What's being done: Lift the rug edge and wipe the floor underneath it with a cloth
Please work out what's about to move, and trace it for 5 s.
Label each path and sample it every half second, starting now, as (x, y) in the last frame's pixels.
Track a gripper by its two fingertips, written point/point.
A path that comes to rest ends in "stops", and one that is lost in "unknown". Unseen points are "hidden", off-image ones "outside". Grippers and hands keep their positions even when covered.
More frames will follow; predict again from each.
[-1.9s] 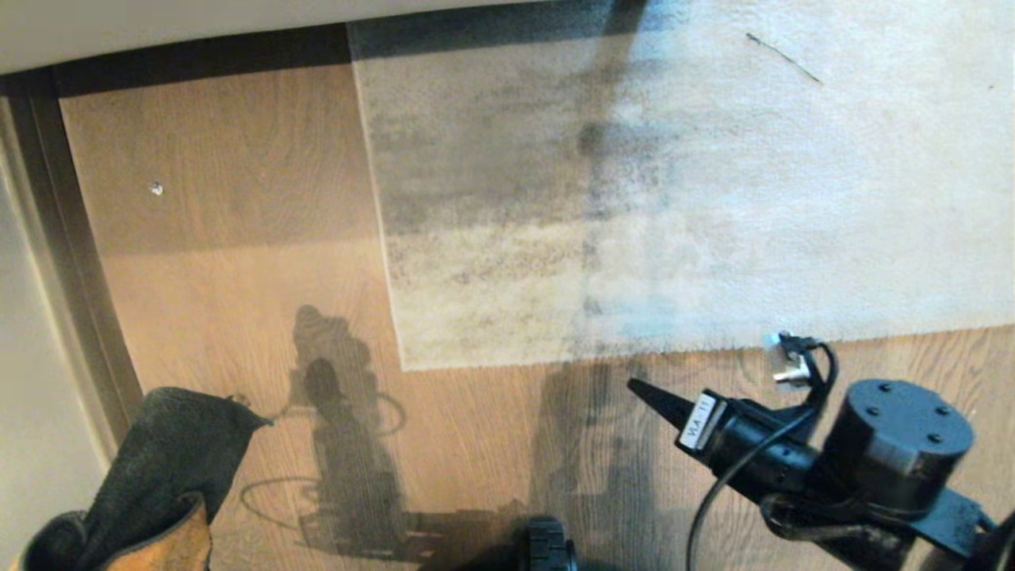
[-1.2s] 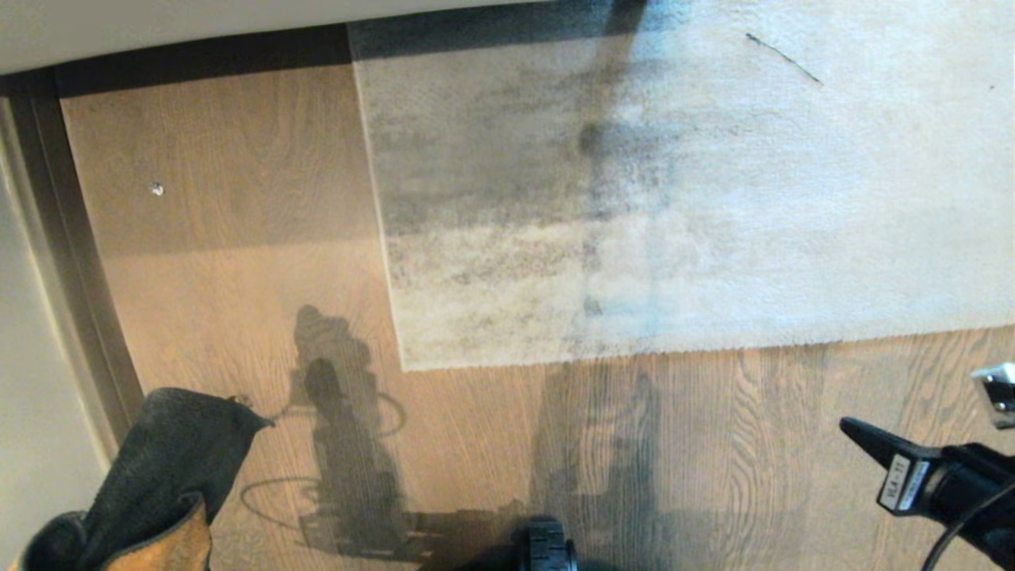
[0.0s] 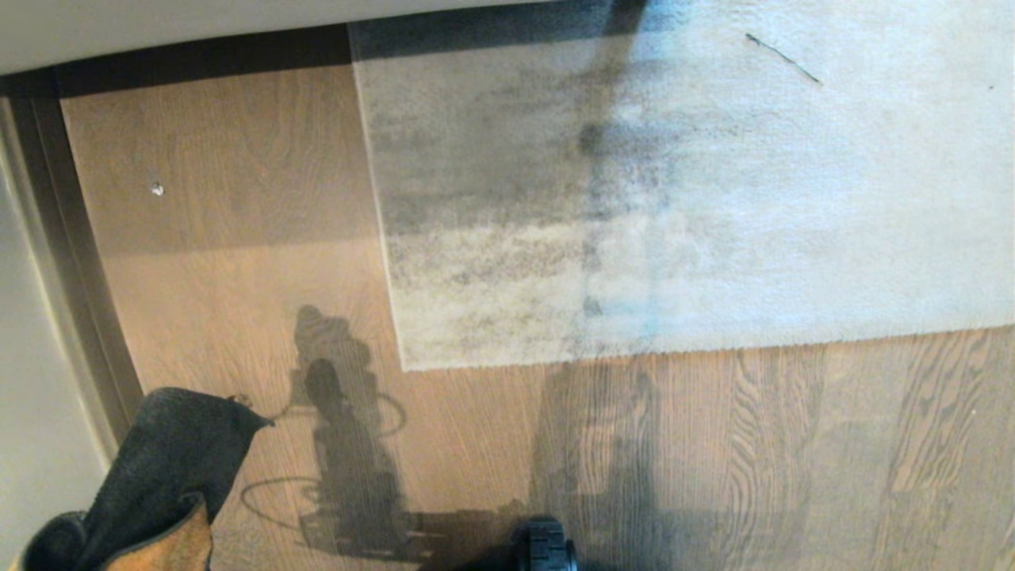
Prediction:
orange and dark gray cloth: (146, 501) (146, 501) (146, 501) (146, 501) (146, 501) (151, 503) (155, 505) (160, 509) (165, 514) (166, 520) (164, 528)

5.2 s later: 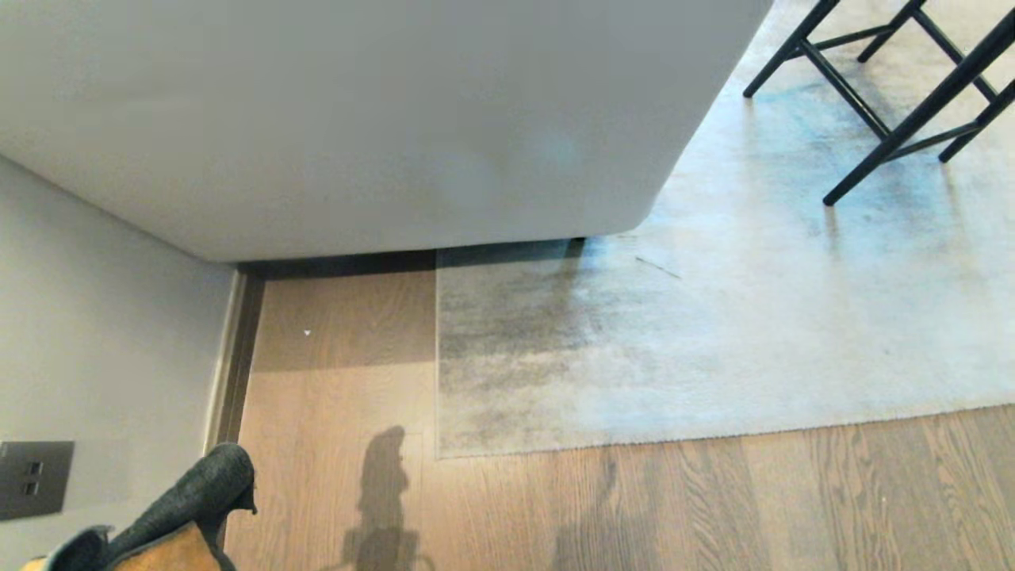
orange and dark gray cloth: (163, 531) (162, 536) (163, 540) (164, 544) (165, 549) stops

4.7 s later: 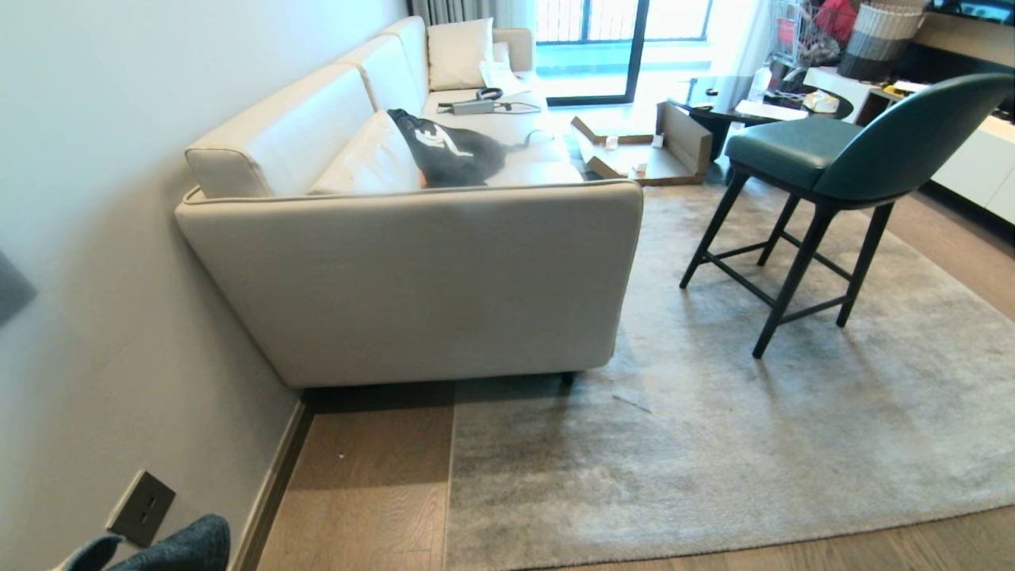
orange and dark gray cloth: (163, 555) (163, 554) (163, 553) (163, 552) (163, 548) (163, 545) (160, 540) (161, 534) (162, 530) (163, 528) (166, 505)
robot's left gripper: outside outside outside outside outside outside outside outside outside outside (66, 558)/(72, 559)

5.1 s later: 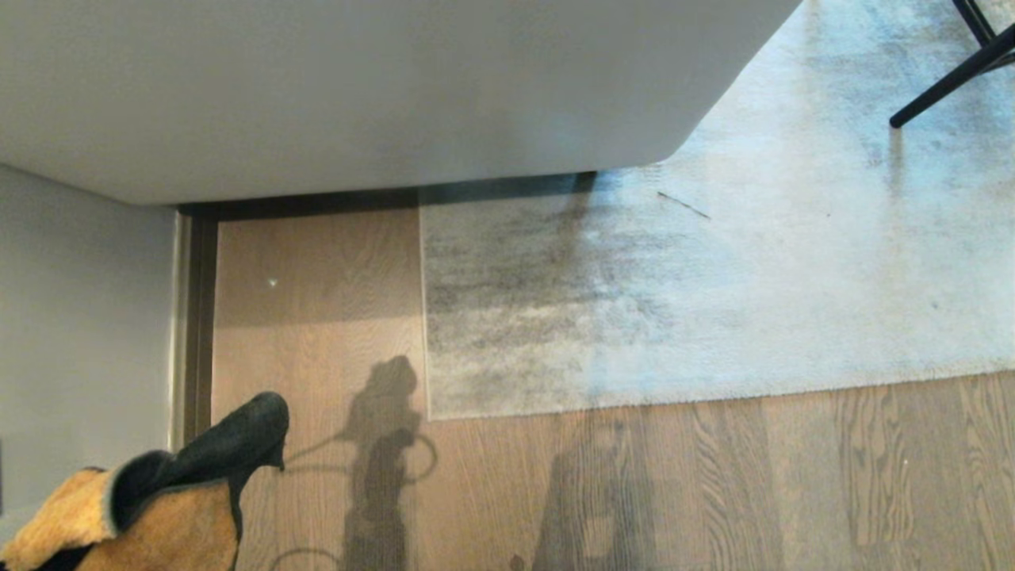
orange and dark gray cloth: (167, 501) (288, 405) (339, 367) (365, 349) (363, 349) (363, 349) (363, 349) (363, 349) (363, 349) (364, 350) (367, 357)
robot's left gripper: (85, 535)/(91, 537) (255, 401)/(259, 403) (313, 354)/(316, 355) (292, 364)/(329, 374) (245, 373)/(294, 383) (195, 372)/(197, 372) (119, 381)/(122, 381) (94, 566)/(97, 566) outside stops

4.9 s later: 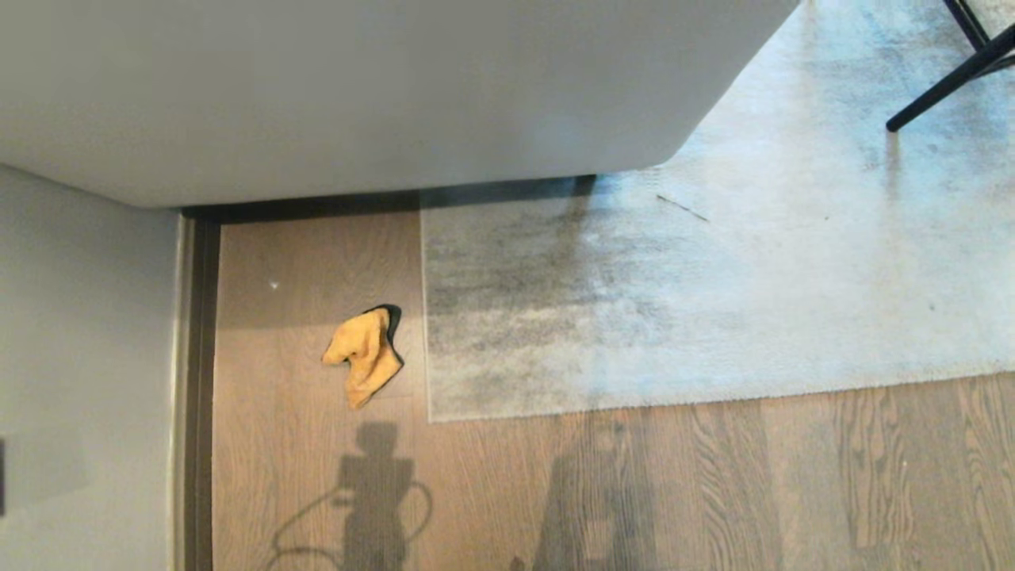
orange and dark gray cloth: (365, 352) (372, 371) (380, 389) (386, 409) (390, 431) (393, 453) (396, 476) (399, 500) (400, 508) (402, 514) (408, 524)

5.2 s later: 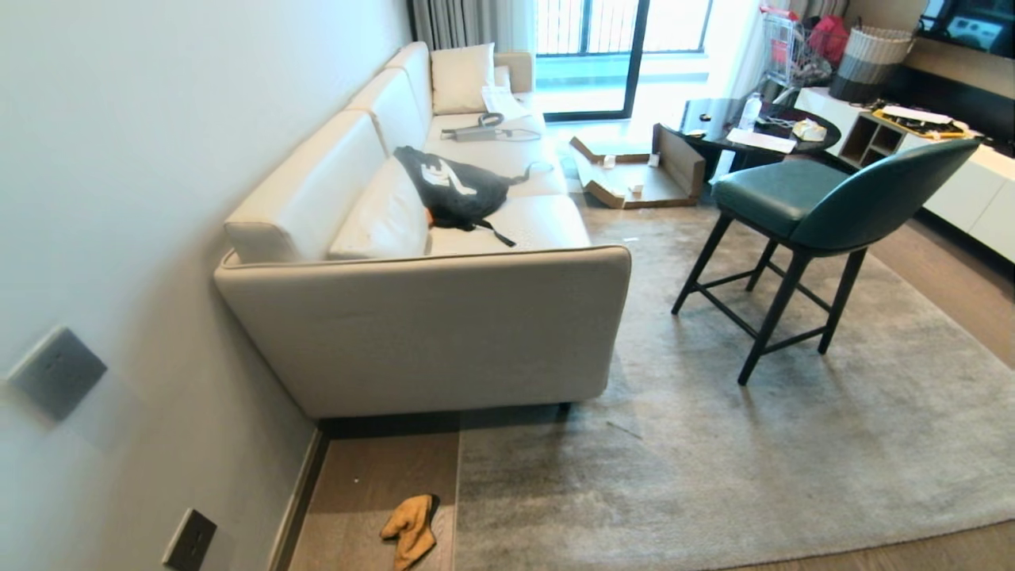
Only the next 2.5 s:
orange and dark gray cloth: (411, 528) (415, 537) (419, 543) stops

